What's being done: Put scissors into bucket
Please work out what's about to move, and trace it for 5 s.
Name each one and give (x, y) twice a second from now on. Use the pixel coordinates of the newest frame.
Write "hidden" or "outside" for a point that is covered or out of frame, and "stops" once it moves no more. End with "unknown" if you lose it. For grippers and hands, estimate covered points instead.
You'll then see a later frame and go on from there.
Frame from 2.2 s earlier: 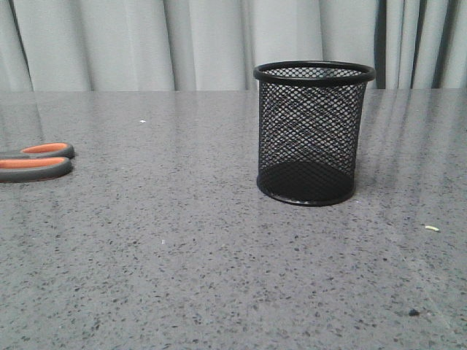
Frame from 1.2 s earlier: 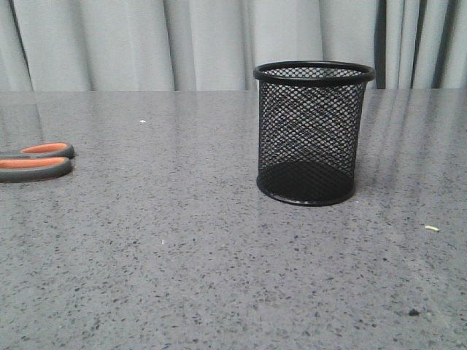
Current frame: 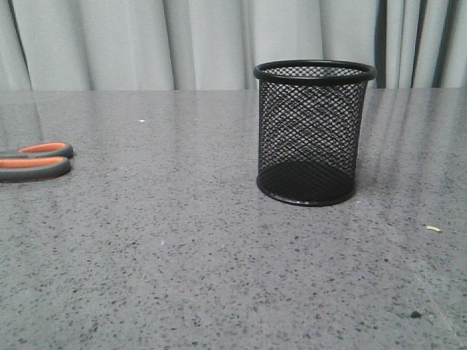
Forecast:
grey and orange scissors: (33, 162) (33, 162) (33, 162) (33, 162) (33, 162) (33, 162) (33, 162) (34, 161) (40, 150) (48, 133) hidden

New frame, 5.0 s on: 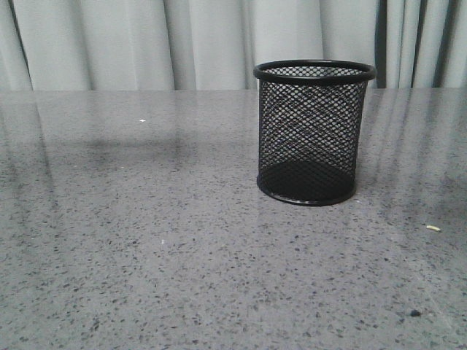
grey and orange scissors: hidden hidden hidden hidden hidden hidden hidden (318, 9) (357, 30) (382, 39) (371, 50)

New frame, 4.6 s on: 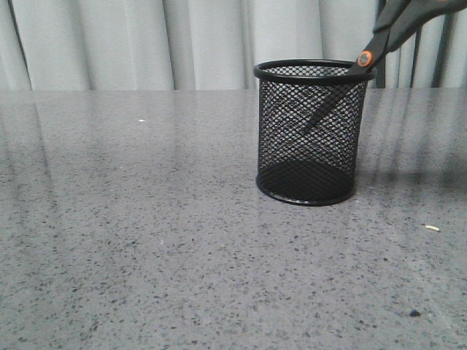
grey and orange scissors: (387, 40) (368, 52) (357, 63) stops

